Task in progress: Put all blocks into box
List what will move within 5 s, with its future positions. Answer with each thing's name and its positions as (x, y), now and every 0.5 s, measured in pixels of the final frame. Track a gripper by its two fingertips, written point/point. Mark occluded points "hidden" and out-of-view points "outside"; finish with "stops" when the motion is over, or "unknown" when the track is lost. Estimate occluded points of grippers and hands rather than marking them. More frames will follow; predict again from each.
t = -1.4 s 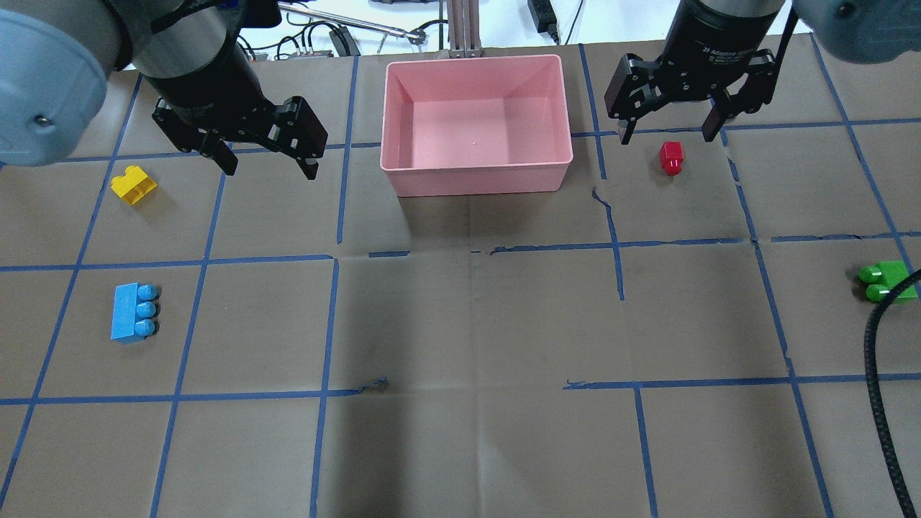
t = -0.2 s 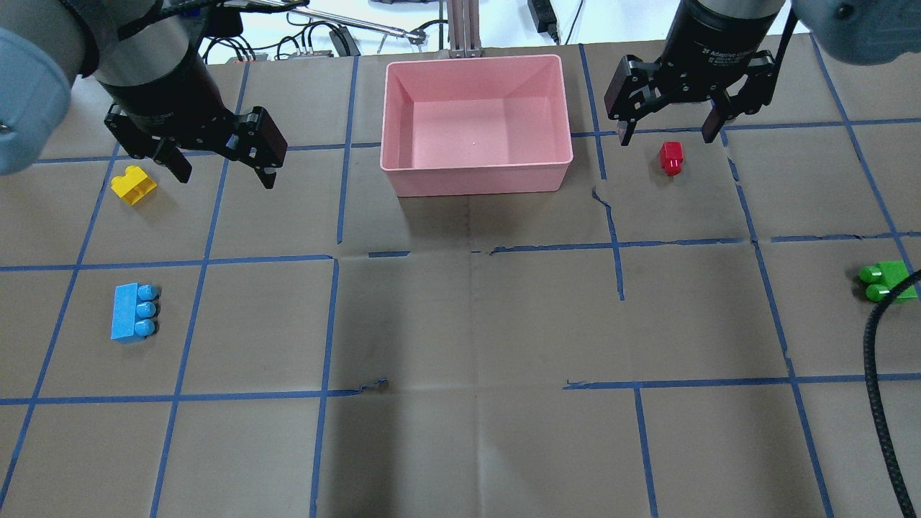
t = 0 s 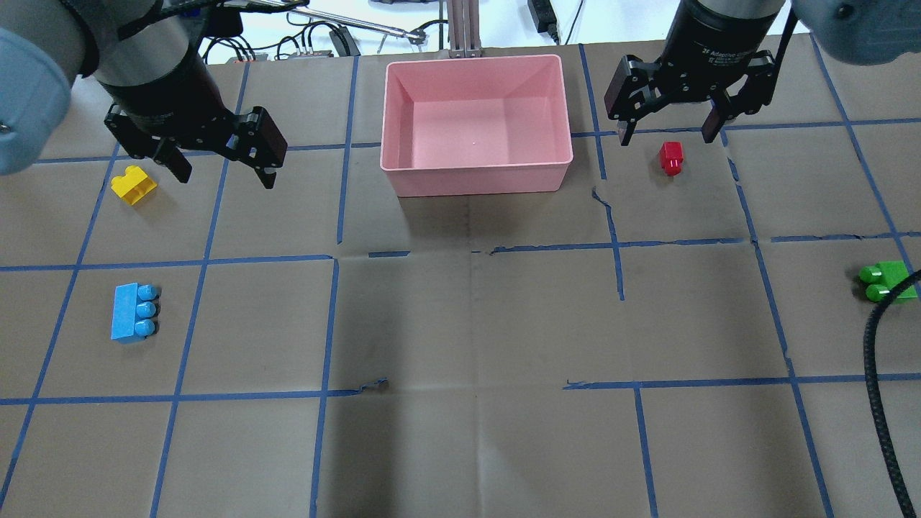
blue block: (134, 312) (134, 312) (134, 312) (134, 312) (134, 312) (134, 312) (129, 313) (135, 304) (163, 251) (229, 166) (345, 120)
green block: (888, 282) (888, 282) (888, 282) (888, 282) (888, 282) (888, 282) (888, 282) (888, 282) (891, 283) (896, 272) (893, 196)
robot's left gripper: (157, 185)/(232, 184) (87, 214)/(153, 202) (81, 249)/(138, 240) (105, 289)/(156, 281) (107, 312)/(159, 308) (109, 320)/(160, 318) (114, 330)/(155, 327) (125, 322)/(159, 319) (155, 267)/(187, 265) (223, 175)/(255, 178) (334, 119)/(364, 128)
robot's right gripper: (623, 142)/(699, 140) (628, 144)/(704, 141) (738, 127)/(813, 124) (919, 151)/outside outside (906, 261)/outside (876, 275)/outside (864, 283)/(916, 282) (863, 285)/(907, 285) (872, 272)/(907, 271) (870, 205)/(907, 201)

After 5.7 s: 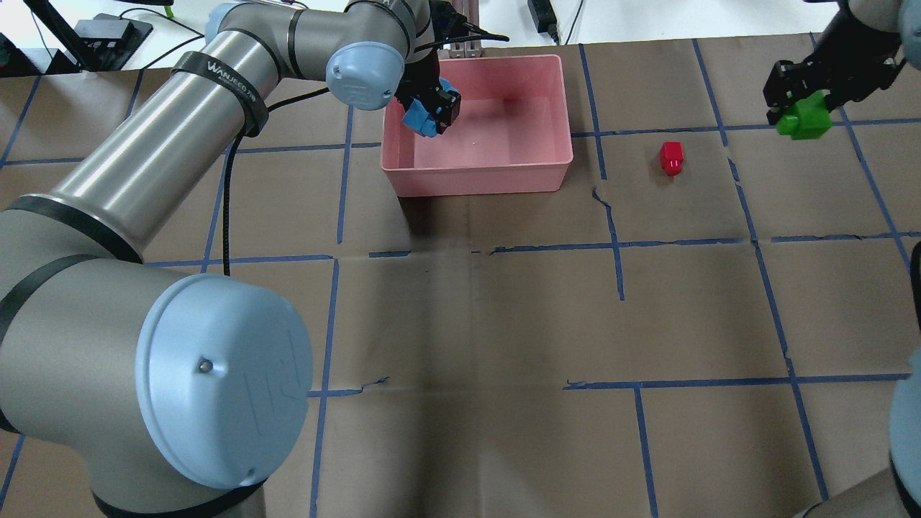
blue block: (429, 111) (448, 147) stops
green block: (804, 117) (708, 87) (574, 82) (527, 105) (500, 133) stops
yellow block: hidden (134, 186) (134, 186) (134, 186) (134, 186) (134, 186) (134, 186) (135, 182) (155, 158) (235, 135) (334, 116)
robot's left gripper: (409, 113)/(438, 128) (338, 97)/(382, 115) (192, 107)/(239, 120) (127, 137)/(164, 158) (112, 166)/(142, 190) (112, 174)/(142, 197) (112, 176)/(142, 199) (120, 183)/(142, 199) (134, 166)/(156, 180) (211, 120)/(238, 133) (344, 101)/(377, 106)
robot's right gripper: (761, 118)/(802, 116) (680, 93)/(720, 92) (554, 86)/(591, 88) (501, 113)/(540, 115) (491, 109)/(541, 112) (547, 95)/(603, 98) (647, 127)/(702, 128) (662, 153)/(712, 153) (656, 165)/(701, 165) (663, 169)/(691, 169) (668, 160)/(686, 161)

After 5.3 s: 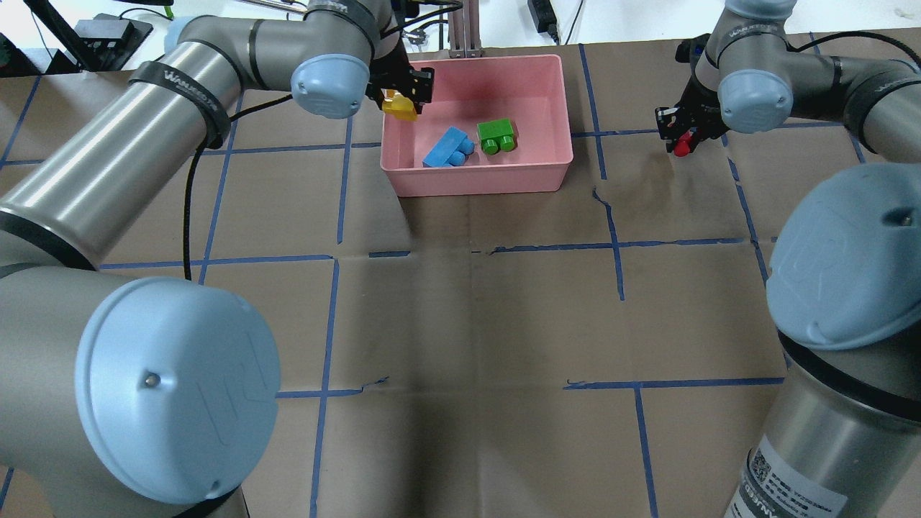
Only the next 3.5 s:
yellow block: (400, 104) (418, 132) stops
red block: (684, 141) (682, 72) (609, 60) (552, 82) (515, 121) (527, 137) (539, 153) (545, 161)
robot's left gripper: (409, 116)/(441, 119) (404, 125)/(454, 131) (339, 132)/(396, 138) (259, 117)/(329, 119) (217, 150)/(295, 150) (195, 193)/(277, 193) (190, 211)/(273, 210) (189, 211)/(272, 210)
robot's right gripper: (673, 133)/(691, 133) (666, 85)/(686, 84) (601, 71)/(622, 72) (505, 113)/(524, 115) (487, 125)/(521, 129) (490, 108)/(543, 112) (555, 118)/(618, 115) (615, 154)/(688, 153)

